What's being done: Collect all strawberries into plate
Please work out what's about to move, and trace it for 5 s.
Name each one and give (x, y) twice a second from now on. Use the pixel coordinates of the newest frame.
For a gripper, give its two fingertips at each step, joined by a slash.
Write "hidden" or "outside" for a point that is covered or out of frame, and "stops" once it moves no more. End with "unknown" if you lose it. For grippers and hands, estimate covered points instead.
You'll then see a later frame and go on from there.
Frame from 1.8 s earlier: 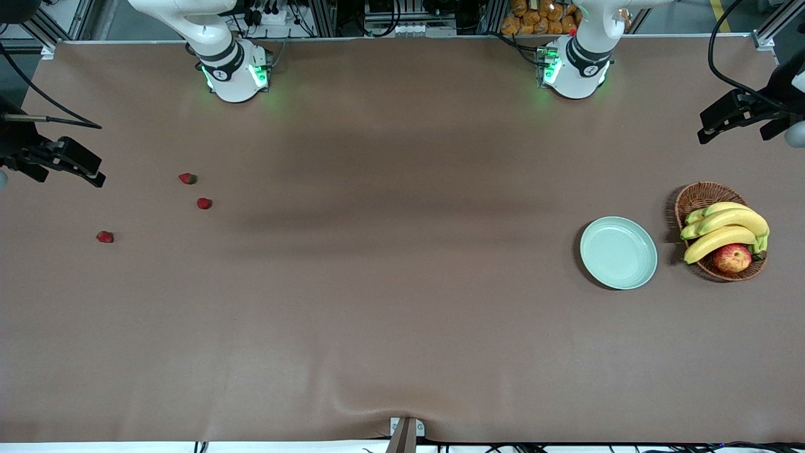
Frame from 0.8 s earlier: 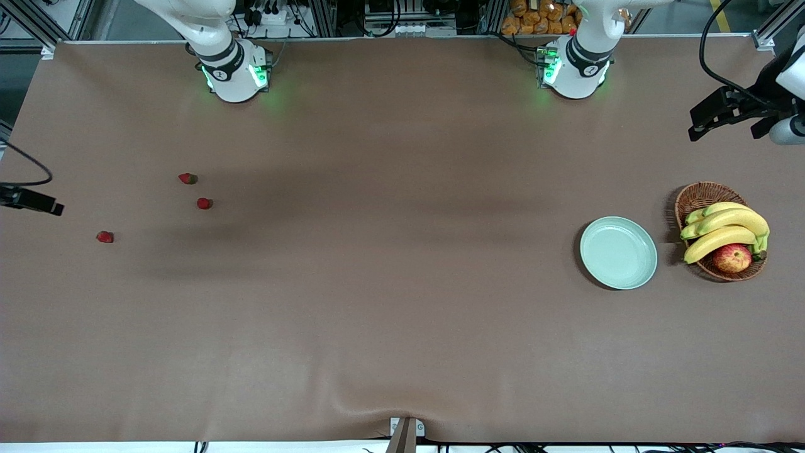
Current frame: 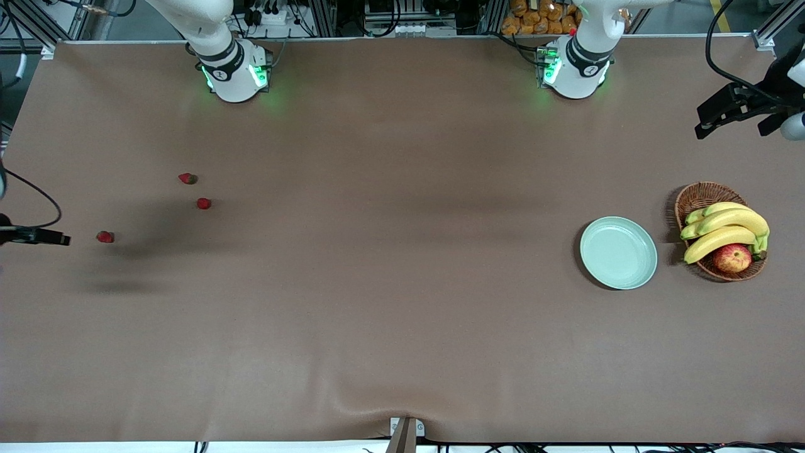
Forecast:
red strawberry: (106, 237) (106, 237) (106, 237) hidden hidden hidden hidden hidden (383, 282) (442, 258) (467, 242)
robot's left gripper: (699, 135)/(757, 132) (702, 136)/(760, 132) (700, 137)/(758, 133) (699, 137)/(757, 133) (698, 138)/(756, 134) (698, 138)/(756, 134) (697, 139)/(754, 135) (683, 142)/(739, 140) (661, 143)/(715, 142) (651, 146)/(703, 145) (643, 153)/(693, 153)
robot's right gripper: (30, 238)/(66, 241) (58, 243)/(91, 243) (78, 242)/(102, 241) (96, 238)/(117, 236) (104, 240)/(114, 239) (118, 265)/(130, 265) (196, 284)/(206, 287) (286, 292)/(294, 298) (383, 281)/(390, 289) (443, 253)/(450, 260) (464, 239)/(470, 246)

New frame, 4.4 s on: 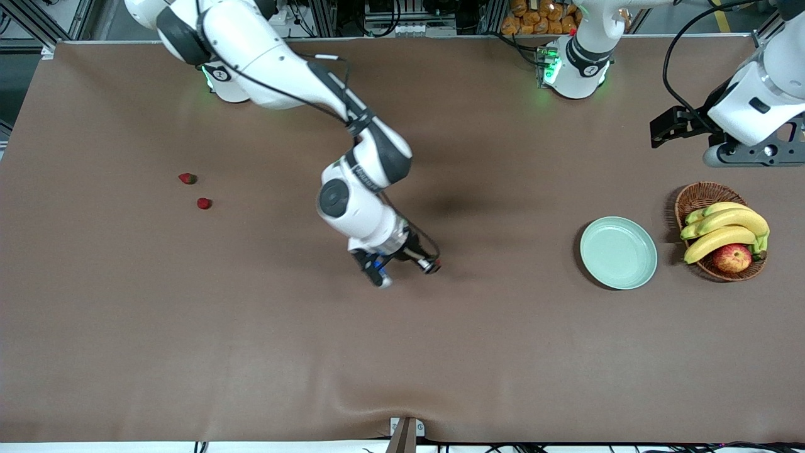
red strawberry: (434, 264) (464, 243) (467, 242) (467, 242) (467, 242) (467, 242) hidden hidden hidden hidden hidden
robot's left gripper: (654, 144)/(707, 144) (645, 151)/(695, 150) (634, 161)/(682, 161) (597, 169)/(643, 166) (519, 214)/(558, 207) (464, 237)/(498, 229) (458, 244)/(487, 234) (454, 248)/(478, 239) (456, 246)/(475, 239) (459, 245)/(471, 240) (485, 252)/(495, 247)
robot's right gripper: (429, 261)/(437, 268) (460, 241)/(467, 248) (465, 227)/(479, 241) (446, 230)/(467, 252) (395, 240)/(420, 262) (319, 248)/(348, 265) (242, 231)/(275, 240) (194, 212)/(229, 214) (174, 213)/(208, 212) (178, 211)/(209, 209) (180, 211)/(203, 210)

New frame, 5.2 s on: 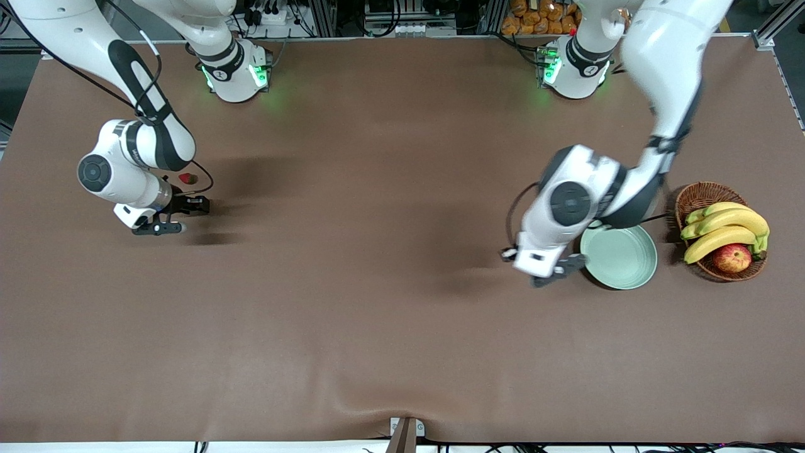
red strawberry: hidden hidden hidden hidden hidden (372, 272) (443, 260) (467, 242) stops
robot's left gripper: (518, 257)/(529, 252) (585, 256)/(596, 252) (620, 261)/(631, 260) (620, 267)/(642, 267) (628, 264)/(667, 265) (606, 255)/(646, 253) (561, 241)/(600, 234) (537, 237)/(574, 229) (532, 235)/(570, 228) (515, 242)/(551, 233) (491, 252)/(524, 242)
robot's right gripper: (188, 211)/(206, 209) (196, 208)/(208, 207) (195, 213)/(204, 212) (205, 247)/(215, 247) (271, 277)/(279, 280) (366, 276)/(373, 282) (436, 263)/(443, 269) (461, 243)/(468, 249) (451, 239)/(470, 255) (395, 262)/(419, 282) (321, 268)/(349, 285)

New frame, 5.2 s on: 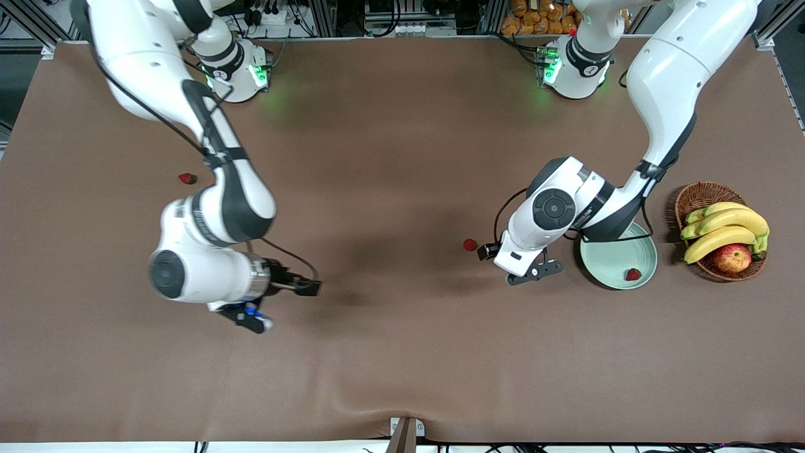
robot's left gripper: (487, 257)/(520, 247) (470, 255)/(502, 245) (463, 252)/(494, 242) (462, 254)/(493, 244) (456, 254)/(486, 245) (461, 253)/(480, 247) (457, 250)/(476, 245) (461, 250)/(473, 246) (476, 260)/(486, 257) (545, 276)/(556, 272) (583, 268)/(595, 265)
robot's right gripper: (284, 272)/(315, 284) (207, 259)/(242, 266) (149, 222)/(185, 224) (142, 195)/(176, 195) (150, 184)/(181, 184) (164, 187)/(192, 187) (176, 185)/(197, 185) (183, 181)/(197, 180) (186, 180)/(195, 180) (176, 203)/(185, 203) (204, 249)/(214, 250)

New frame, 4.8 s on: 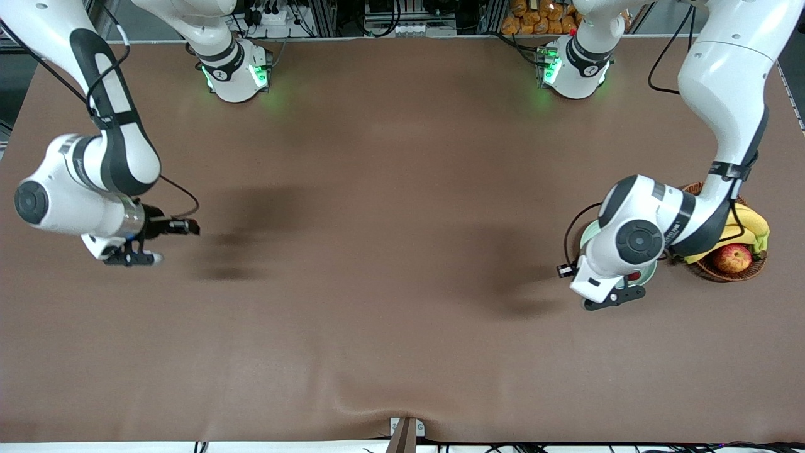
red strawberry: hidden hidden (630, 245) hidden hidden (639, 262) stops
red strawberry: hidden (268, 264) (359, 273) (431, 268) (465, 253) (479, 252) (479, 252) hidden hidden hidden hidden
robot's left gripper: (572, 272)/(584, 268) (603, 262)/(615, 260) (614, 264)/(645, 258) (596, 269)/(632, 263) (548, 265)/(583, 259) (513, 264)/(545, 257) (486, 265)/(518, 255) (461, 264)/(485, 244) (476, 270)/(493, 243) (478, 264)/(489, 245) (479, 258)/(483, 249)
robot's right gripper: (188, 232)/(198, 232) (259, 270)/(269, 274) (353, 280)/(361, 287) (428, 272)/(434, 279) (457, 254)/(465, 261) (447, 251)/(468, 269) (405, 265)/(427, 288) (332, 270)/(358, 293) (206, 272)/(238, 289) (100, 220)/(141, 233) (63, 161)/(110, 173)

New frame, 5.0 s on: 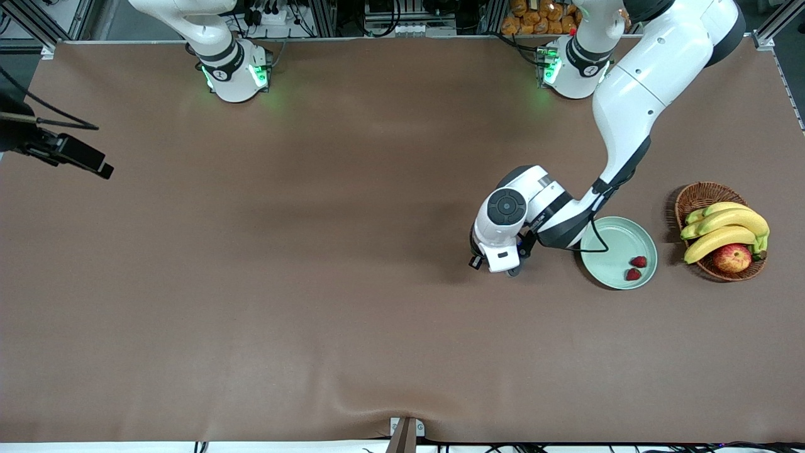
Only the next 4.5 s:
robot's left gripper: (479, 258)/(483, 249) (500, 275)/(505, 266) (566, 283)/(574, 275) (598, 271)/(608, 266) (607, 265)/(626, 259) (604, 272)/(643, 261) (609, 246)/(656, 235) (595, 212)/(645, 200) (645, 197)/(696, 184) (698, 165)/(749, 154)
robot's right gripper: (63, 162)/(110, 174) (62, 161)/(110, 167) (27, 172)/(77, 180) stops

